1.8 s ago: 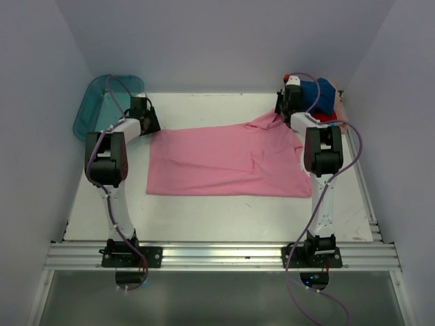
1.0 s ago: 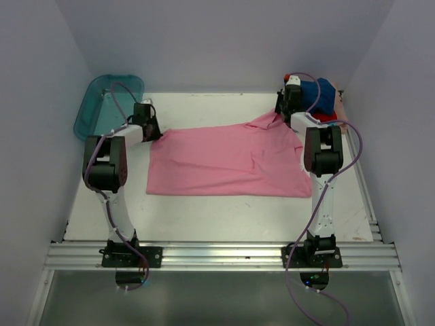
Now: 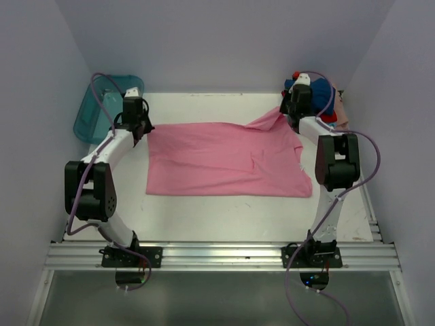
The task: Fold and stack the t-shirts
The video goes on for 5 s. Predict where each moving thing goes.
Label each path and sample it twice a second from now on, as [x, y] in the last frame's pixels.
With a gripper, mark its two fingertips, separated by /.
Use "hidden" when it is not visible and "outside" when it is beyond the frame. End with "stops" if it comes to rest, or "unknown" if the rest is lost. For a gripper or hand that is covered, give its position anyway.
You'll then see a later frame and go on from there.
pink t-shirt: [230, 158] [230, 160] [231, 168] stops
robot's left gripper: [147, 126]/[147, 126] [147, 130]/[147, 130] [149, 144]/[149, 144] [149, 149]/[149, 149] [148, 159]/[150, 159] [138, 164]/[159, 155] [142, 160]/[162, 152] [143, 163]/[164, 155] stops
robot's right gripper: [284, 103]/[284, 103] [289, 111]/[289, 111] [295, 130]/[295, 130] [288, 155]/[288, 155] [292, 159]/[292, 159] [275, 160]/[299, 163] [252, 175]/[272, 173] [261, 169]/[261, 169] [271, 170]/[271, 170] [277, 169]/[277, 169] [273, 166]/[273, 166]

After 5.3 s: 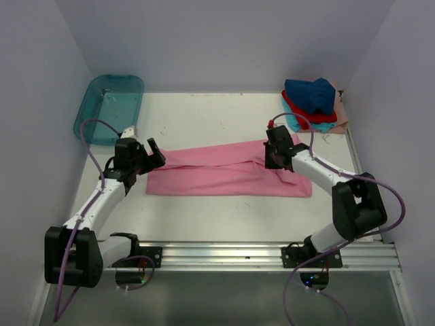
robot's right gripper: [269, 165]/[269, 165] [269, 171]/[269, 171] [272, 168]/[272, 168] [272, 166]/[276, 166] [274, 167]/[275, 167] [275, 167]/[275, 167] [275, 160]/[275, 160] [268, 167]/[268, 167] [255, 174]/[266, 174] [278, 162]/[301, 167] [292, 167]/[299, 171]

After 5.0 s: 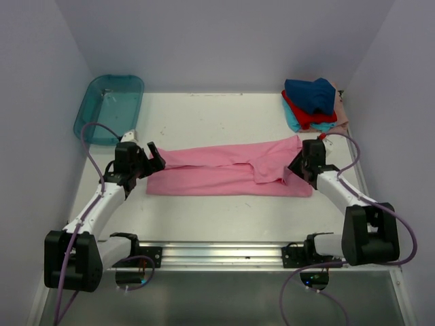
robot's left gripper: [144, 169]/[164, 161] [144, 169]/[164, 161] [144, 169]/[164, 161] [144, 170]/[164, 162] [144, 170]/[164, 162] [144, 171]/[165, 163] [144, 170]/[165, 163] [144, 170]/[165, 162] [148, 166]/[168, 158] [154, 168]/[170, 161] [153, 166]/[167, 160]
robot's right gripper: [292, 166]/[299, 170] [292, 165]/[297, 169] [292, 166]/[292, 166] [294, 154]/[295, 155] [287, 148]/[301, 153] [290, 140]/[297, 143] [295, 135]/[295, 135] [287, 127]/[298, 131] [275, 118]/[297, 124] [263, 148]/[285, 150] [263, 149]/[284, 151]

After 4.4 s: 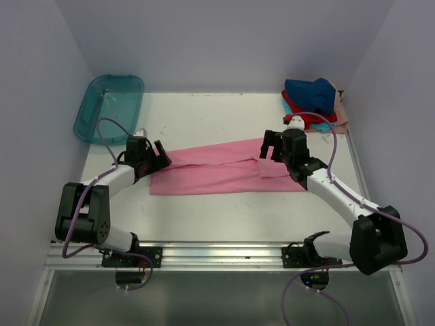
robot's left gripper: [154, 168]/[170, 161] [153, 166]/[167, 159] [160, 165]/[162, 164] [158, 168]/[161, 166] [150, 173]/[160, 168] [153, 166]/[160, 163] [158, 164]/[158, 164] [156, 166]/[156, 166] [147, 183]/[167, 174] [158, 164]/[170, 159] [174, 161]/[175, 160]
robot's right gripper: [262, 148]/[285, 149] [263, 149]/[284, 151] [264, 150]/[284, 151] [264, 152]/[284, 153] [264, 153]/[284, 154] [264, 153]/[284, 154] [264, 153]/[284, 154] [265, 154]/[284, 155] [265, 156]/[286, 157] [281, 154]/[281, 154] [277, 155]/[277, 155]

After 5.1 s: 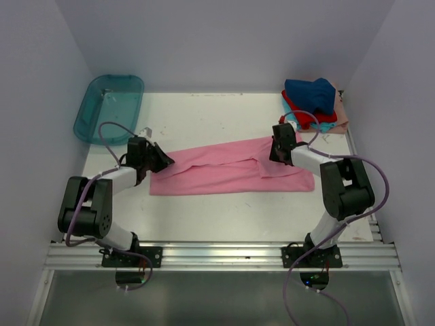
pink t-shirt: [234, 166] [233, 165] [231, 164] [222, 157] [215, 152] [213, 154] [212, 155] [217, 158] [229, 166] [228, 171] [228, 172]
robot's left gripper: [173, 161]/[174, 161] [171, 172]/[171, 172] [173, 175]/[173, 175] [186, 197]/[186, 197] [178, 177]/[178, 177] [170, 173]/[170, 173] [180, 181]/[180, 181] [192, 182]/[192, 182] [230, 204]/[230, 204] [236, 209]/[236, 209] [228, 166]/[243, 169]
robot's right gripper: [275, 157]/[275, 157] [272, 156]/[272, 156] [267, 151]/[267, 151] [249, 130]/[249, 130] [242, 126]/[242, 126] [243, 128]/[243, 128] [240, 127]/[240, 127] [237, 125]/[237, 125] [231, 122]/[231, 122] [223, 125]/[223, 125] [227, 108]/[230, 109]

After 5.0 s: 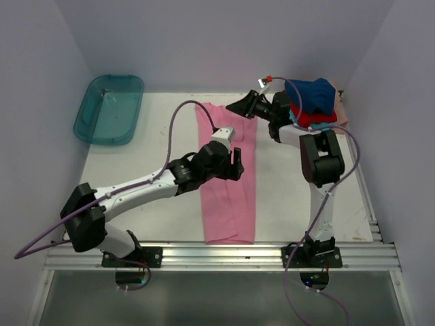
robot's left gripper: [228, 166]/[243, 169] [195, 184]/[215, 186] [203, 220]/[219, 221] [201, 228]/[221, 230] [206, 230]/[218, 232] [205, 232]/[214, 234] [202, 234]/[210, 234] [202, 233]/[211, 234] [207, 232]/[208, 233] [205, 233]/[205, 233] [192, 240]/[192, 240]
robot's right gripper: [227, 108]/[230, 109] [242, 177]/[258, 173] [255, 215]/[268, 216] [259, 226]/[269, 229] [260, 227]/[267, 229] [261, 229]/[266, 230] [257, 226]/[257, 226] [253, 238]/[253, 238] stops

